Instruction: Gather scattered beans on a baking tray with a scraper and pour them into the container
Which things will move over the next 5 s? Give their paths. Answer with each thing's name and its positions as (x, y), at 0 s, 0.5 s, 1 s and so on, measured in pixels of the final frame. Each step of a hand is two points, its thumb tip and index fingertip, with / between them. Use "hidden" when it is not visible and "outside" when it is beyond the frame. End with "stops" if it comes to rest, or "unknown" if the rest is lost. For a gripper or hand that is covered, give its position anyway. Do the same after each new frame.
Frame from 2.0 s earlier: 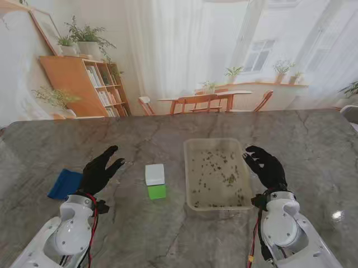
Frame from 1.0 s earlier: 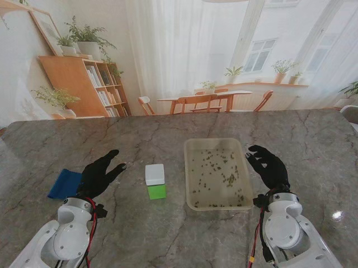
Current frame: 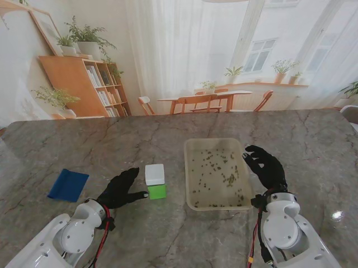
green square jar: (156, 185) (156, 185) (159, 184) (162, 180) (163, 176) (163, 172) (169, 162) (169, 160) (172, 161) stops
white square lid: (155, 174) (155, 174) (158, 173) (162, 169) (165, 165) (168, 159) (176, 150) (178, 149) (181, 152) stops
left hand: (148, 195)/(138, 169) (155, 195)/(146, 169) (161, 192)/(152, 168) (165, 188)/(155, 166) (166, 185)/(156, 162) (167, 181)/(156, 157) (173, 173)/(163, 145) (173, 171)/(164, 142) (176, 176)/(168, 146) stops
right hand: (243, 155)/(246, 149) (243, 155)/(245, 149) (244, 155)/(245, 149) (246, 154)/(248, 149) (247, 154)/(249, 148) (248, 154)/(251, 147) (235, 149)/(237, 141) (203, 158)/(201, 132) (181, 167)/(173, 127) (178, 171)/(167, 137) (177, 170)/(162, 138)

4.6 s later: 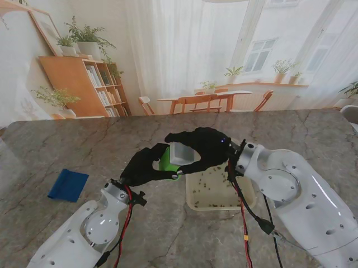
right hand: (177, 171)/(166, 140) (177, 169)/(161, 137) (176, 167)/(157, 134) (172, 166)/(155, 134) (163, 164)/(157, 138) (174, 170)/(158, 146) (178, 166)/(159, 143) (173, 168)/(154, 135) (170, 158)/(165, 126) (173, 163)/(164, 136) (178, 165)/(160, 140)

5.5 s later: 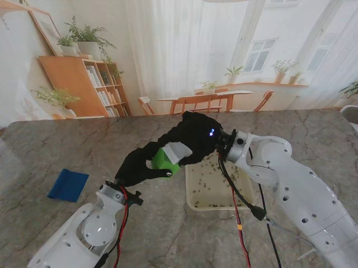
white square lid: (177, 151) (178, 151) (177, 150) (177, 150) (176, 150) (176, 150) (177, 148) (193, 145) (221, 142) (247, 143) (270, 165)
right hand: (180, 164)/(158, 142) (179, 163)/(162, 145) (176, 158)/(161, 134) (168, 153)/(158, 128) (167, 161)/(158, 138) (174, 166)/(159, 147) (177, 163)/(162, 150) (191, 160)/(179, 147) (218, 157)/(208, 143) (242, 157)/(235, 143) (264, 176)/(258, 162)

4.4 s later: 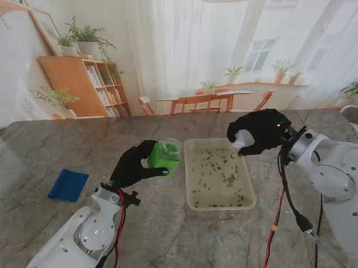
green square jar: (164, 157) (163, 157) (162, 157) (162, 157) (163, 157) (163, 157) (167, 160) (168, 171) (168, 176) (166, 179) (165, 180)
white square lid: (243, 140) (267, 162) (290, 184) (291, 190) stops
left hand: (168, 172)/(158, 142) (167, 172)/(156, 142) (166, 171)/(155, 141) (167, 171)/(155, 141) (167, 171)/(156, 141) (167, 171)/(156, 141) (171, 173)/(161, 145) (170, 182)/(163, 155) (169, 187)/(162, 161) (169, 191)/(161, 164) (167, 192)/(160, 166)
right hand: (239, 154)/(231, 140) (260, 173)/(254, 159) (282, 192)/(278, 178) (282, 196)/(279, 182) (280, 193)/(278, 177) (274, 186)/(276, 165) (256, 160)/(260, 133) (231, 157)/(239, 130) (224, 157)/(235, 131) (222, 156)/(235, 133) (224, 157)/(236, 134)

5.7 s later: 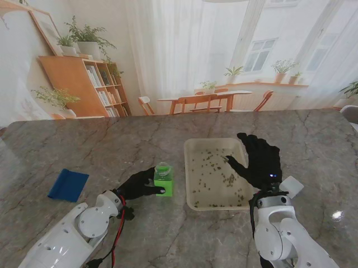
blue scraper: (68, 185) (68, 185) (68, 185) (68, 185) (68, 185) (68, 185) (69, 185) (71, 183) (80, 181) (85, 180) (87, 179)
left hand: (165, 191)/(157, 167) (163, 195)/(157, 168) (152, 198)/(147, 170) (111, 192)/(101, 166) (81, 195)/(67, 172) (75, 191)/(58, 174) (74, 189)/(56, 175) (77, 188)/(62, 173) (85, 187)/(69, 170) (89, 187)/(72, 167) (88, 185)/(73, 164)
right hand: (226, 157)/(238, 135) (227, 158)/(239, 136) (228, 158)/(240, 136) (227, 158)/(238, 136) (228, 156)/(239, 135) (227, 157)/(238, 136) (228, 157)/(239, 137) (230, 157)/(242, 138) (232, 158)/(243, 140) stops

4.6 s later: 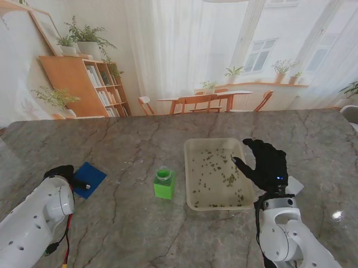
blue scraper: (86, 180) (87, 179) (87, 177) (86, 172) (99, 157) (123, 141) (158, 135) (171, 137) (174, 139) (177, 140) (177, 137)
left hand: (89, 187)/(73, 167) (87, 185)/(73, 163) (85, 182)/(74, 162) (82, 175)/(75, 156) (93, 159)/(89, 141) (116, 144)/(114, 125) (150, 137)/(152, 118) (164, 138)/(167, 119) (167, 139)/(170, 121) (169, 142)/(172, 124) (170, 141)/(170, 123)
right hand: (233, 159)/(243, 141) (234, 159)/(245, 142) (236, 159)/(246, 142) (236, 159)/(246, 142) (230, 154)/(237, 136) (217, 145)/(222, 122) (193, 131)/(196, 99) (173, 144)/(171, 110) (170, 148)/(168, 117) (170, 146)/(166, 120) (169, 143)/(163, 119)

